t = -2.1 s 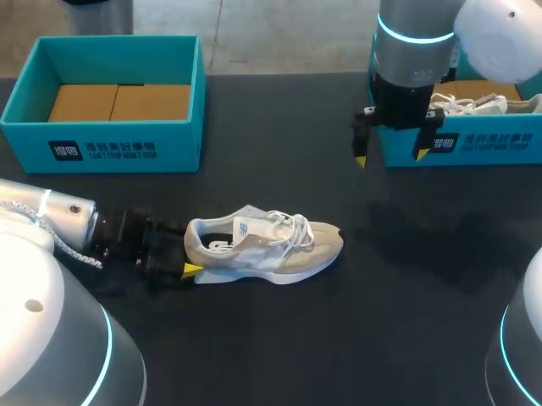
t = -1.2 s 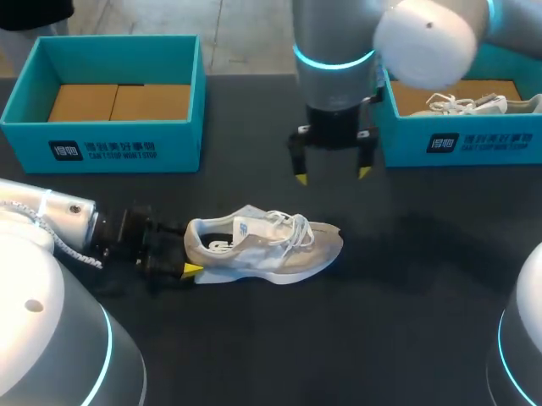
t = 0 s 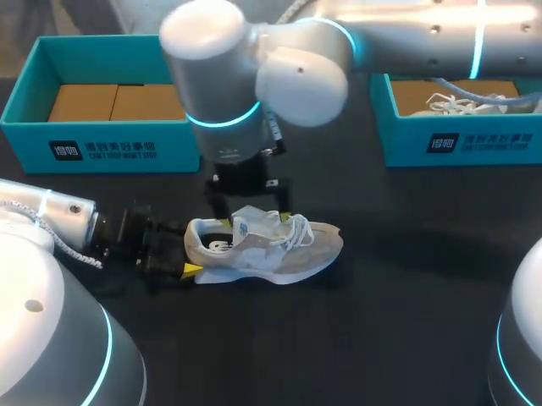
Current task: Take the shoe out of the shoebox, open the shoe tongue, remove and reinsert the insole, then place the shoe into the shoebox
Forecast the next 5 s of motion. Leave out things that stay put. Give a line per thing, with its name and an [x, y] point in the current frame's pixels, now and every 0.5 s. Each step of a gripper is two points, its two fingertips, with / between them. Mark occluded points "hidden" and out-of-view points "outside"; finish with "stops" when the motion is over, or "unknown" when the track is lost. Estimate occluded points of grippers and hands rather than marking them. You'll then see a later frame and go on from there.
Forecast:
robot's right gripper: [233, 225]/[279, 220] [225, 235]/[270, 228] [231, 241]/[273, 233] [244, 246]/[284, 233] [256, 240]/[294, 225] [264, 232]/[288, 223] [286, 227]/[287, 227] [313, 226]/[314, 226] [320, 233]/[337, 230] [325, 239]/[348, 236] [314, 223]/[346, 217]

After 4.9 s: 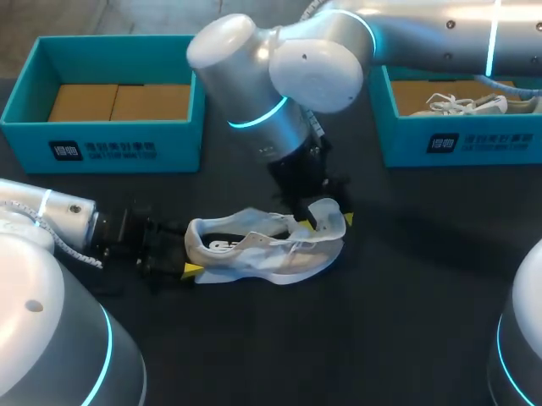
robot's right gripper: [317, 228]/[349, 222] [310, 198]/[332, 192] [282, 173]/[286, 170] [262, 176]/[262, 176] [251, 202]/[251, 202] [255, 221]/[255, 221] [252, 226]/[252, 226] [253, 226]/[253, 226] [245, 236]/[245, 236] [246, 245]/[247, 231] [247, 249]/[247, 237]

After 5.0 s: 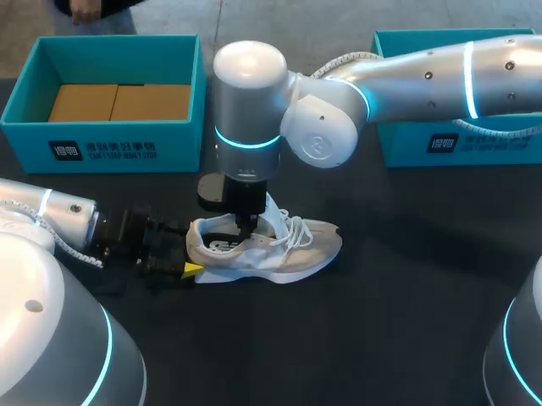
black insole with white logo: [259, 250] [260, 250] [261, 250] [261, 249] [259, 243] [257, 237] [246, 228] [237, 226] stops
robot's right gripper: [247, 249]/[247, 237] [248, 247]/[248, 244] [254, 256]/[254, 256] [254, 247]/[254, 247] [262, 233]/[262, 233] [252, 223]/[252, 223] [238, 213]/[237, 213] [224, 212]/[224, 212] [231, 217]/[223, 206] [230, 218]/[224, 211] [231, 219]/[225, 212]

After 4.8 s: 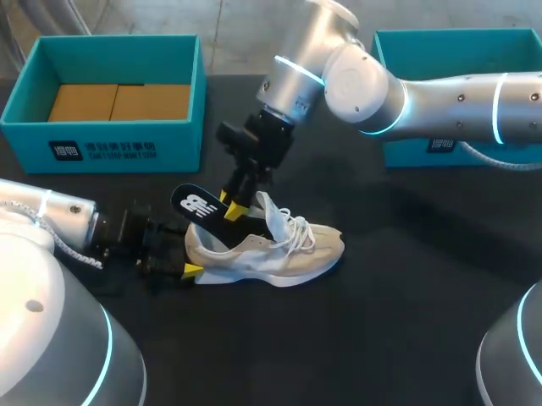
black insole with white logo: [236, 226] [236, 226] [236, 226] [237, 227] [230, 219] [227, 217] [226, 217] [220, 206] [216, 195] [219, 167] [224, 140]
robot's right gripper: [229, 219]/[223, 212] [233, 217]/[226, 210] [231, 222]/[225, 215] [229, 225]/[226, 221] [221, 213]/[221, 213] [217, 209]/[216, 209] [217, 209]/[217, 208] [213, 197]/[212, 197] [208, 187]/[207, 186] [211, 157]/[211, 156] [215, 123]/[215, 123]

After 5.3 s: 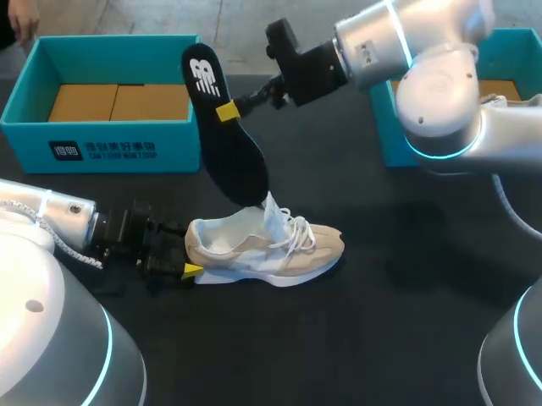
black insole with white logo: [226, 129] [232, 126] [232, 126] [236, 103] [257, 112] [279, 120] [290, 127] [293, 129] [315, 124] [329, 149] [330, 153]
robot's right gripper: [219, 115]/[219, 115] [224, 111]/[225, 111] [224, 111]/[224, 110] [228, 85]/[228, 85] [249, 77]/[249, 77] [274, 98]/[274, 98] [289, 103]/[289, 103] [291, 105]/[291, 105] [313, 103]/[313, 103] [326, 125]/[326, 125] [327, 132]/[328, 132]

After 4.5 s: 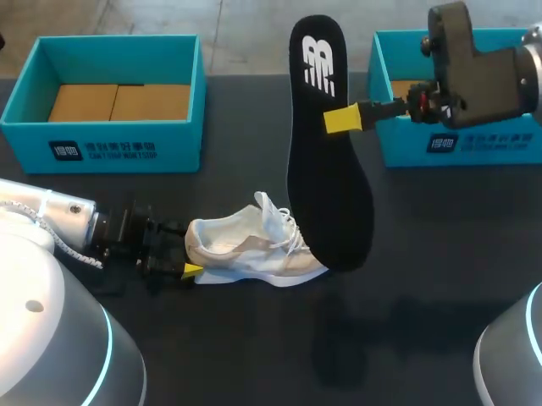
robot's left gripper: [204, 239]/[202, 268] [204, 239]/[202, 268] [204, 239]/[202, 268] [204, 239]/[202, 268] [204, 237]/[201, 270] [200, 235]/[196, 271] [187, 234]/[184, 270] [182, 228]/[179, 265] stops

